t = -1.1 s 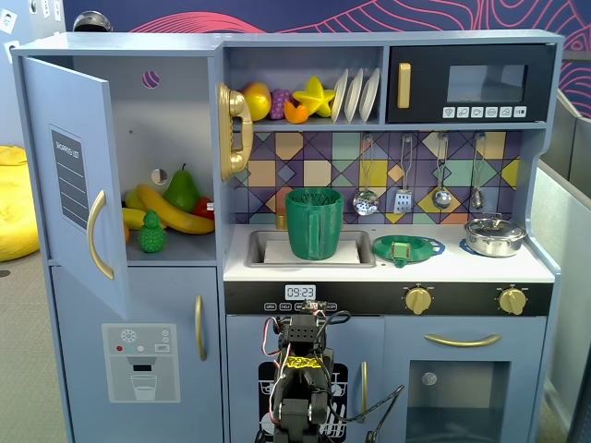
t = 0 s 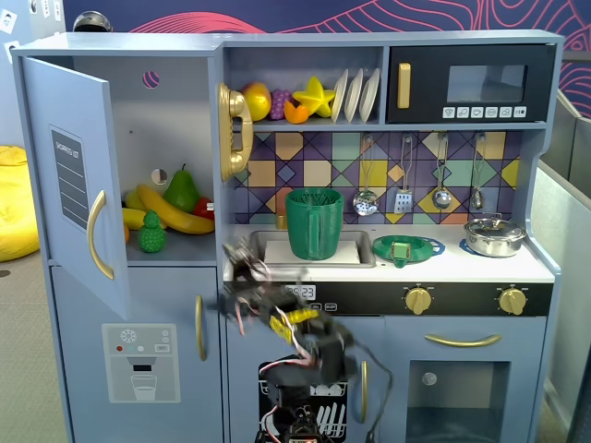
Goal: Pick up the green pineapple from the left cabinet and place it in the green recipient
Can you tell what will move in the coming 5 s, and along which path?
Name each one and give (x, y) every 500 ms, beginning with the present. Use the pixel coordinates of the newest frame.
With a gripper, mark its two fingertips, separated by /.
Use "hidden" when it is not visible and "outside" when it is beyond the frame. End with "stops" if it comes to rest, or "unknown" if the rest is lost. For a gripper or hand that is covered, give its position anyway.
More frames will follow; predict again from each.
green toy pineapple: (151, 233) (151, 233) (151, 233) (151, 233) (151, 233) (151, 232) (150, 228) (147, 220) (204, 203) hidden hidden
gripper: (221, 285)/(235, 280) (177, 219)/(201, 212) (160, 215)/(183, 206) (163, 212)/(187, 204) (162, 208)/(186, 203) (158, 225)/(179, 218) (153, 221)/(165, 218) (143, 210)/(150, 204) (210, 189)/(217, 183) (298, 152)/(308, 150) (306, 153)/(315, 152)

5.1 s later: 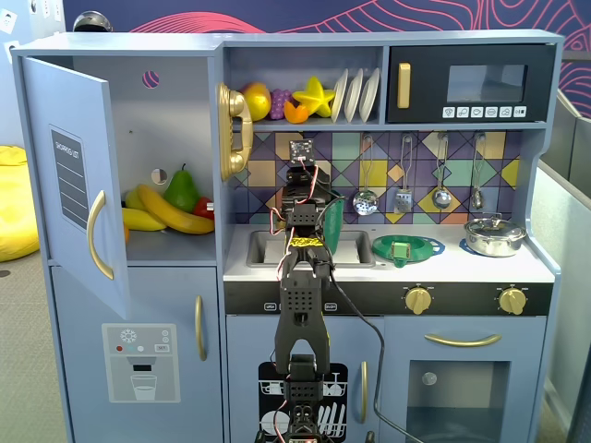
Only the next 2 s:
gripper: (307, 152)/(315, 151) (311, 151)/(331, 152) (313, 152)/(340, 152) (318, 249)/(344, 249) (307, 371)/(313, 371)

